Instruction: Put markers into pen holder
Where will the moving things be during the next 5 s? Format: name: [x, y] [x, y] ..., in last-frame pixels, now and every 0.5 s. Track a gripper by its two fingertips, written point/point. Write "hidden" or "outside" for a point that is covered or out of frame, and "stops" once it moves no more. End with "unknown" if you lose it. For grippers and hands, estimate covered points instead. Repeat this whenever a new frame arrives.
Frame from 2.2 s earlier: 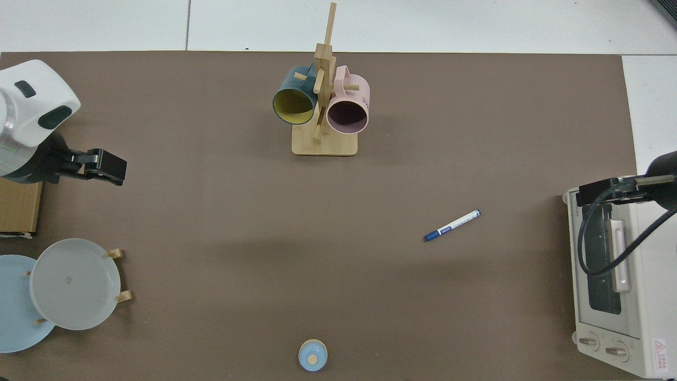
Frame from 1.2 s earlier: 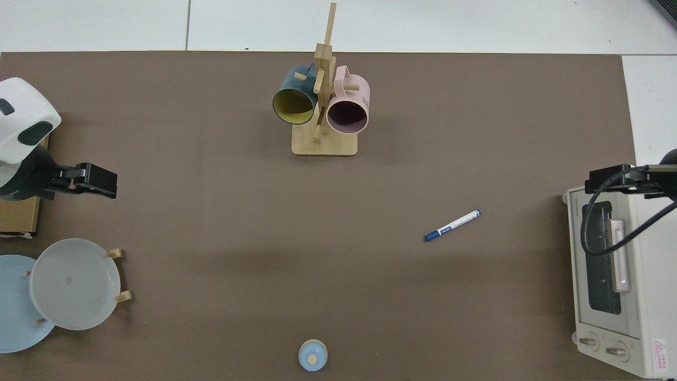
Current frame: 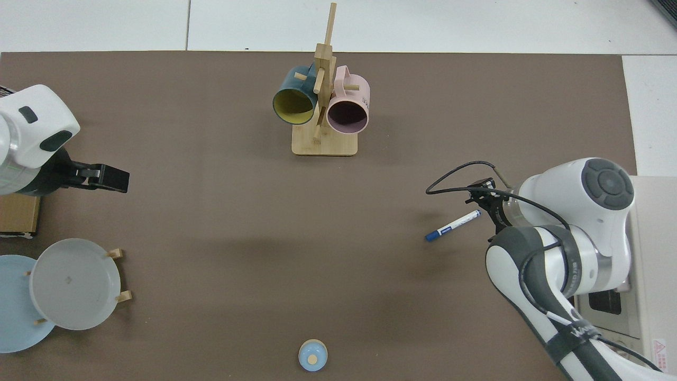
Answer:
white marker with blue cap: [453, 225] [453, 225] [453, 225] [453, 225] [437, 216] [391, 205] [318, 208] [269, 216] [250, 222] stops
robot's left gripper: [124, 187]/[69, 183] [132, 186]/[79, 181] [134, 181]/[82, 174] [131, 179]/[81, 164] [130, 191]/[91, 157] [130, 212]/[109, 166] [170, 223]/[163, 173] [205, 240]/[200, 190] [230, 246]/[225, 195] [243, 236]/[241, 210] [244, 228]/[243, 218]
robot's right gripper: [491, 238]/[469, 203] [486, 240]/[466, 208] [484, 233]/[465, 202] [477, 222]/[468, 209] [469, 213]/[466, 207] [418, 198]/[416, 191] [342, 207]/[341, 198] [294, 220]/[294, 211] [280, 227]/[280, 218] stops

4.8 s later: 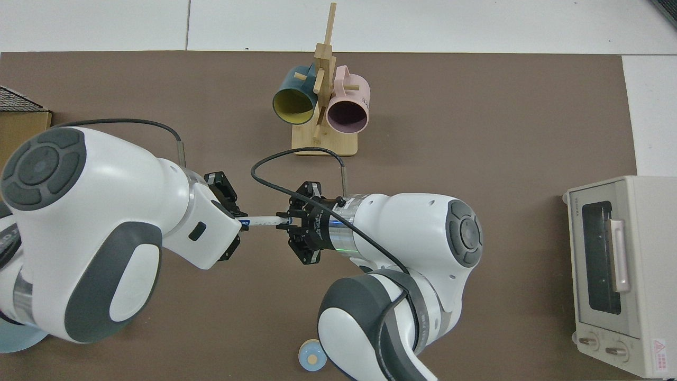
white marker with blue cap: [250, 222] [244, 217] [159, 205] [62, 193] hidden hidden hidden hidden hidden hidden hidden
robot's left gripper: [244, 228]/[243, 219] [234, 224]/[233, 215] [141, 213]/[140, 204] [42, 203]/[39, 194] outside outside outside outside outside outside outside
robot's right gripper: [280, 226]/[280, 217] [287, 242]/[287, 203] [395, 235]/[373, 196] [531, 197]/[490, 176] [608, 178]/[557, 180] [621, 192]/[566, 196] stops

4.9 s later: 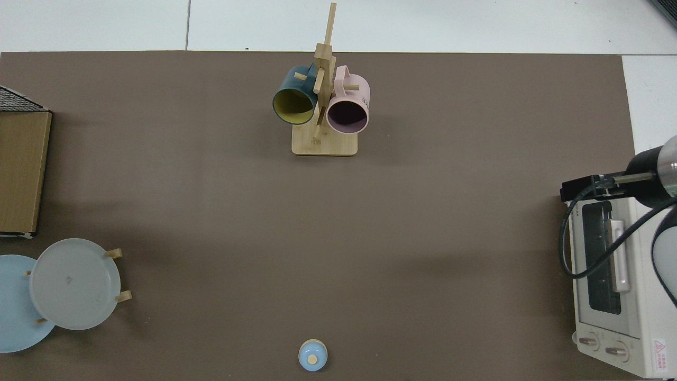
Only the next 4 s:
robot's left gripper: outside outside outside [47, 187]/[39, 138] [92, 194]/[55, 161] [121, 187]/[72, 178] [115, 182]/[61, 184] [116, 191]/[57, 196] [115, 199]/[56, 204]

